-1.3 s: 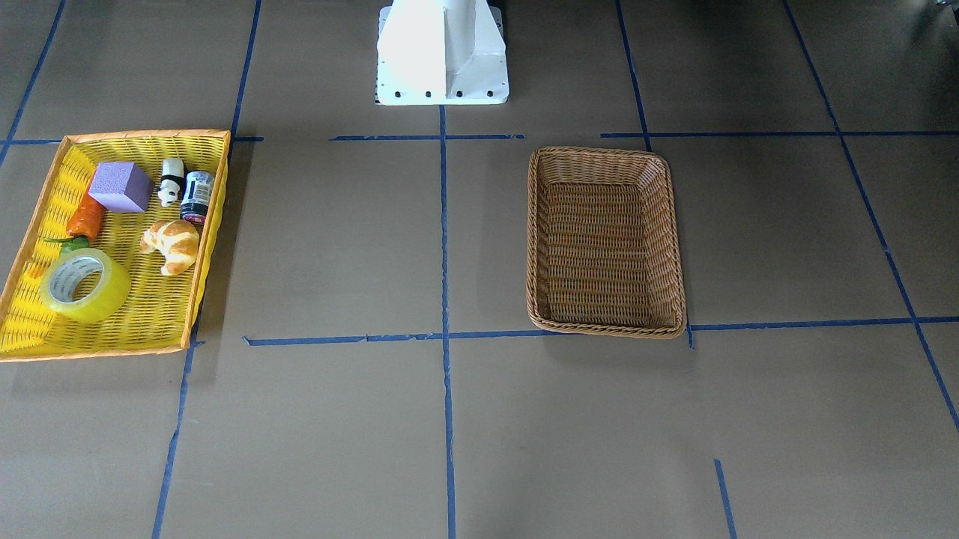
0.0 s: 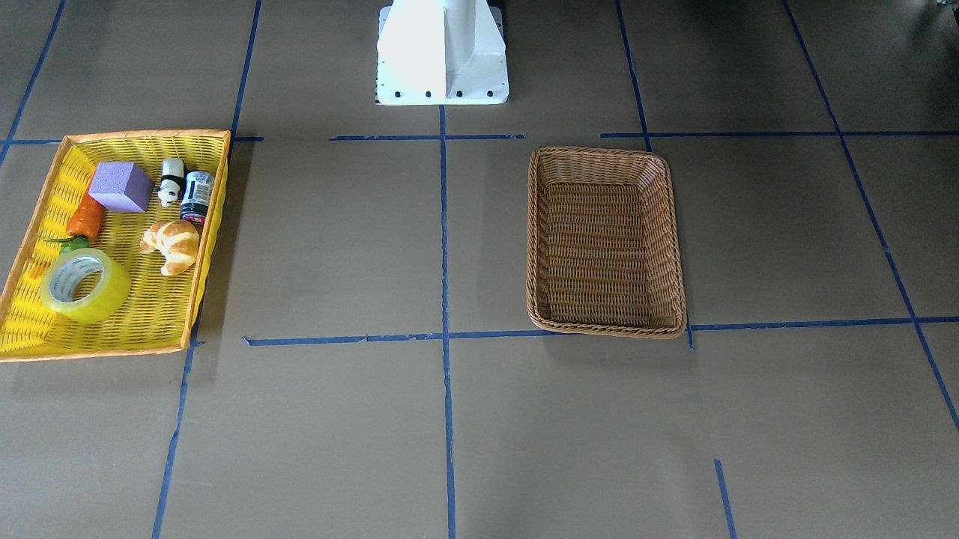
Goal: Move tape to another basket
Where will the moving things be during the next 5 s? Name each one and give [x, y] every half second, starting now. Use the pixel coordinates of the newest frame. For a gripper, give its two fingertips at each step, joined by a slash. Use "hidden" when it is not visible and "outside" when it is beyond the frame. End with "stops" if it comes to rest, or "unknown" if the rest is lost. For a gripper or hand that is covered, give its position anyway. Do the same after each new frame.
yellow tape roll: [85, 286] [85, 286] [85, 286] [85, 286] [85, 286] [85, 286] [86, 285] [89, 284] [91, 282] [145, 248] [253, 195]
robot's left gripper: outside outside outside outside outside outside outside outside outside outside [926, 184]/[888, 164]
robot's right gripper: outside outside outside outside [36, 256]/outside [67, 281]/[9, 309] [80, 285]/[32, 310] [79, 290]/[49, 306] [70, 292]/[58, 298] [113, 257]/[102, 260] [234, 202]/[225, 204]

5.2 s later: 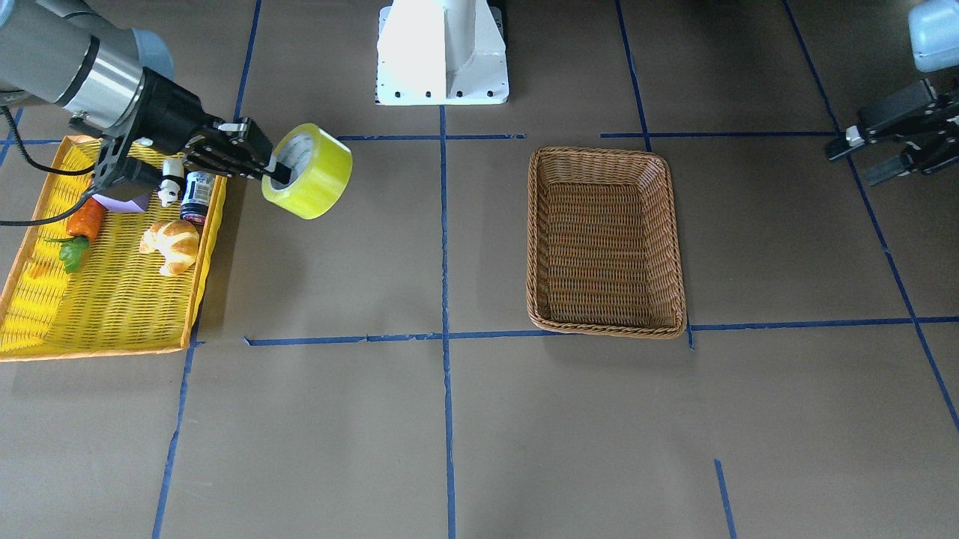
yellow tape roll: [307, 171] [324, 129] [340, 87] [357, 49] [374, 30] [385, 18] [390, 13] [400, 12] [422, 25] [450, 44] [497, 96]
robot's left gripper: [860, 179]/[823, 156] [709, 157]/[665, 128] [604, 140]/[560, 100] [488, 62]/[469, 10] [447, 23]/outside [420, 5]/outside outside outside outside outside [483, 92]/[483, 92]
robot's right gripper: [290, 176]/[281, 179] [334, 124]/[327, 128] [341, 91]/[335, 97] [344, 63]/[340, 70] [373, 32]/[371, 40] [382, 21]/[381, 30] [389, 15]/[387, 23] [395, 14]/[393, 23] [391, 1]/[386, 34] [366, 8]/[362, 48] [264, 77]/[267, 112]

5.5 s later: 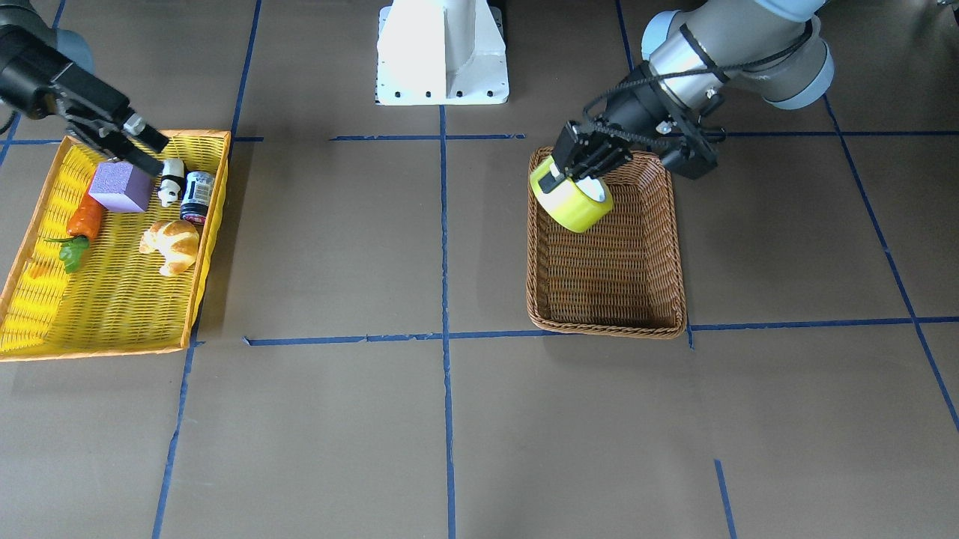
yellow tape roll: [571, 195] [580, 205] [588, 216] [597, 227] stops
robot's left gripper: [548, 194]/[548, 194] [576, 228]/[576, 228] [575, 231]/[575, 231] [573, 235]/[573, 235] [585, 236]/[571, 240] [679, 229]/[626, 233] [928, 240]/[858, 234] outside outside outside outside
robot's right gripper: [165, 150]/[160, 173] [92, 192]/[67, 208] [70, 201]/[33, 217] [74, 200]/[36, 216] [75, 200]/[38, 216] [54, 198]/[14, 214] outside outside outside stops

